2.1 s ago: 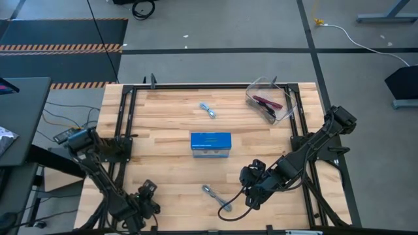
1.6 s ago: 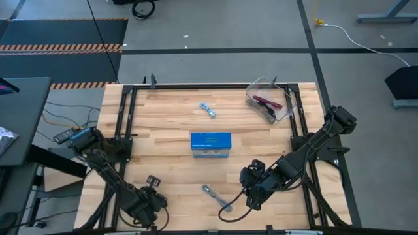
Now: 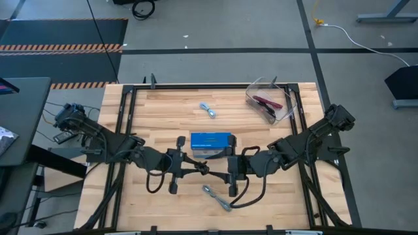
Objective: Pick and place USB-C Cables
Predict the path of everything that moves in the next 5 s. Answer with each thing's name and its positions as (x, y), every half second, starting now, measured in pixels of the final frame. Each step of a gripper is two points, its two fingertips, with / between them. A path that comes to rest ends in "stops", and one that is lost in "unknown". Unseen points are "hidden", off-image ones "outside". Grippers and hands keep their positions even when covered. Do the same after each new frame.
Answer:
black coiled cable: (203, 168) (203, 161) (212, 139) hidden hidden (259, 103) stops
robot's left gripper: (203, 165)/(203, 169) (205, 163)/(205, 168) (191, 147)/(191, 153) (176, 153)/(176, 159) (175, 152)/(175, 158) (174, 153)/(175, 159) (173, 153)/(174, 158) (178, 154)/(179, 160) (191, 171)/(191, 177) (194, 183)/(193, 189) (200, 185)/(199, 191)
robot's right gripper: (206, 172)/(206, 159) (204, 165)/(204, 161) (216, 137)/(216, 137) (251, 100)/(251, 100) (268, 95)/(268, 95) (271, 93)/(271, 93) (266, 99)/(272, 94) (263, 95)/(269, 89) (250, 127)/(251, 119) (254, 173)/(252, 164) (252, 189)/(252, 179)

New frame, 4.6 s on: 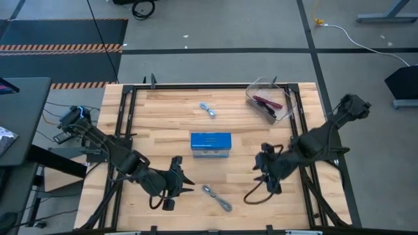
gray bundled cable: (217, 198) (217, 198) (217, 198) (217, 198) (217, 198) (217, 198) (218, 197) (219, 196) (225, 189) (248, 160) (265, 127)
robot's left gripper: (194, 184)/(193, 190) (200, 186)/(199, 192) (202, 189)/(201, 194) (197, 196)/(196, 202) (195, 194)/(194, 200) (194, 193)/(193, 198) stops
robot's right gripper: (255, 180)/(254, 170) (251, 190)/(252, 180) (244, 194)/(246, 185) (243, 199)/(244, 190) (232, 206)/(233, 197) (226, 207)/(228, 198) (226, 206)/(228, 198) (228, 203)/(229, 198) (234, 192)/(234, 191) (263, 164)/(263, 164) (275, 133)/(275, 133)

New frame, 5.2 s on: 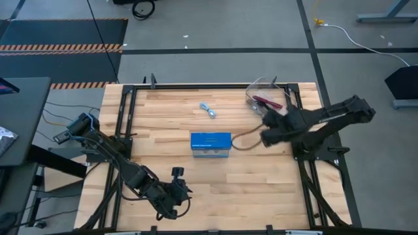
gray bundled cable: (268, 114) (269, 104) (271, 106) (272, 110) stops
robot's left gripper: (192, 192)/(191, 197) (191, 193)/(190, 198) (193, 188)/(192, 193) (193, 185)/(192, 190) (189, 160)/(189, 165) (190, 138)/(191, 143) (187, 122)/(188, 126) (182, 115)/(183, 119) (189, 94)/(190, 99) (194, 89)/(194, 92) (192, 99)/(191, 103)
robot's right gripper: (274, 123)/(274, 123) (282, 105)/(282, 105) (280, 103)/(282, 101) (270, 106)/(275, 100) (270, 105)/(275, 100) (282, 111)/(286, 106) (278, 113)/(283, 107) (273, 106)/(278, 100) (254, 99)/(258, 94) (241, 105)/(243, 98) (235, 95)/(238, 90)

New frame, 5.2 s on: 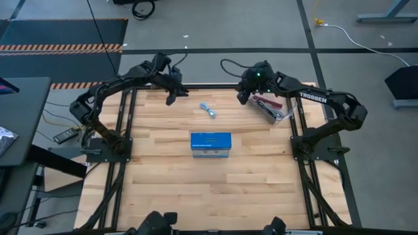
robot's left gripper: (189, 93)/(189, 97) (192, 101)/(191, 105) (192, 104)/(191, 111) (203, 104)/(202, 111) (204, 109)/(202, 114) (200, 108)/(200, 113) (203, 106)/(203, 111) (201, 94)/(202, 97) (199, 79)/(200, 82) (189, 86)/(190, 89) (184, 82)/(185, 85)
robot's right gripper: (235, 90)/(238, 85) (228, 85)/(231, 80) (224, 86)/(226, 79) (224, 93)/(226, 86) (228, 99)/(229, 92) (227, 95)/(228, 89) (230, 95)/(232, 89) (232, 94)/(235, 89) (229, 103)/(231, 98) (229, 115)/(231, 110) (227, 118)/(228, 113)

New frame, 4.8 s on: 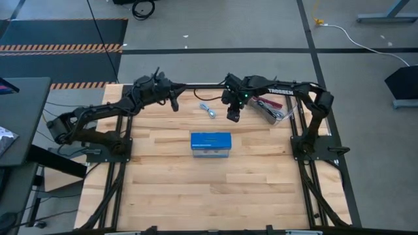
robot's left gripper: (187, 85)/(188, 88) (180, 81)/(181, 84) (178, 82)/(179, 84) (176, 82)/(178, 84) (177, 81)/(178, 83) (177, 81)/(178, 83) (177, 76)/(178, 78) (177, 75)/(179, 77) (177, 79)/(178, 81) (176, 83)/(177, 85) (176, 84)/(177, 86)
robot's right gripper: (228, 116)/(229, 111) (219, 113)/(221, 108) (213, 119)/(215, 114) (211, 119)/(214, 114) (210, 118)/(213, 114) (209, 120)/(211, 115) (212, 121)/(214, 117) (210, 122)/(212, 118) (208, 122)/(211, 118) (209, 121)/(213, 115) (209, 117)/(213, 110)

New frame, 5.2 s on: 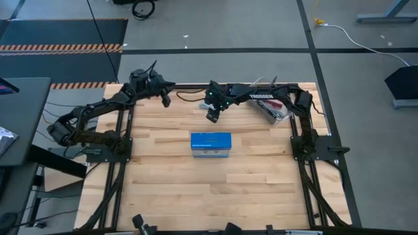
light blue bundled cable: (208, 108) (208, 108) (208, 108) (208, 108) (208, 110) (235, 101) (265, 104) (274, 107) (276, 108) (276, 108) hidden
robot's left gripper: (176, 84)/(177, 86) (176, 84)/(177, 86) (176, 84)/(177, 86) (176, 86)/(177, 88) (177, 92)/(178, 94) (180, 97)/(181, 99) (181, 99)/(182, 101) (183, 102)/(184, 104) (184, 105)/(184, 107) (173, 112)/(173, 114) (167, 133)/(167, 133)
robot's right gripper: (210, 113)/(214, 106) (215, 115)/(220, 108) (214, 116)/(218, 111) (213, 117)/(216, 114) (214, 120)/(215, 119) (227, 102)/(227, 101) (269, 106)/(270, 105) (277, 109)/(281, 106) (274, 102)/(281, 97) (253, 111)/(258, 105) (250, 128)/(250, 127)

